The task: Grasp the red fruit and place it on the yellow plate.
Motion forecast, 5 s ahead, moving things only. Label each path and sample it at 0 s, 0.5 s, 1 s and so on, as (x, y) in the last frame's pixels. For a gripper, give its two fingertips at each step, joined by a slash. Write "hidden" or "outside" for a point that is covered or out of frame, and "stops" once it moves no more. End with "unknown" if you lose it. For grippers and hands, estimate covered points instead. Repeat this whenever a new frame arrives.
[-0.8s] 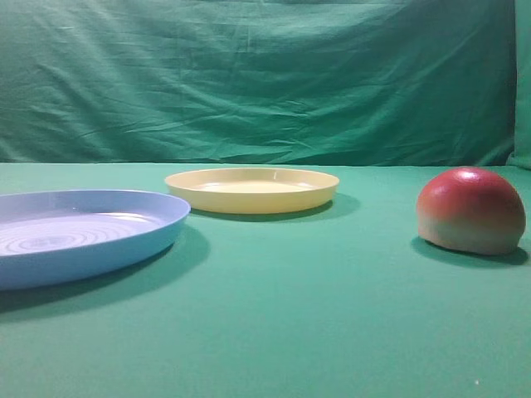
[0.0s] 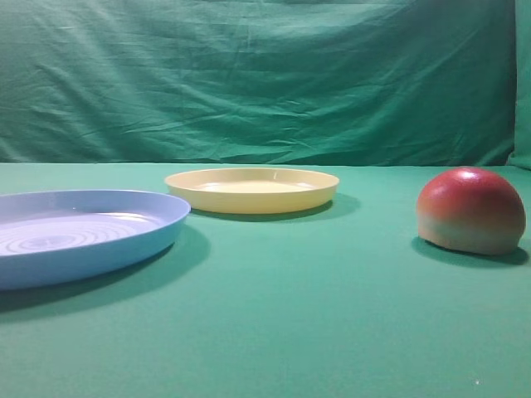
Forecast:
red fruit: (470, 211) (470, 211) (470, 211) (470, 211) (470, 211) (470, 210) (470, 208) (470, 207) (460, 200) (405, 179) (333, 151)
black robot gripper: outside outside outside outside outside outside outside (421, 194)/(493, 180) (425, 210)/(484, 189) (382, 196)/(428, 176) (316, 164)/(353, 149)

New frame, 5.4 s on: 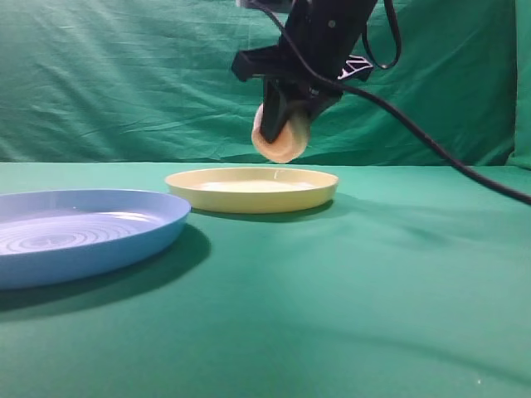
red fruit: (280, 132) (264, 162) (251, 175) stops
black robot gripper: (269, 141)/(299, 130) (248, 116)/(302, 106) (246, 73)/(304, 63) outside outside outside outside outside outside outside outside

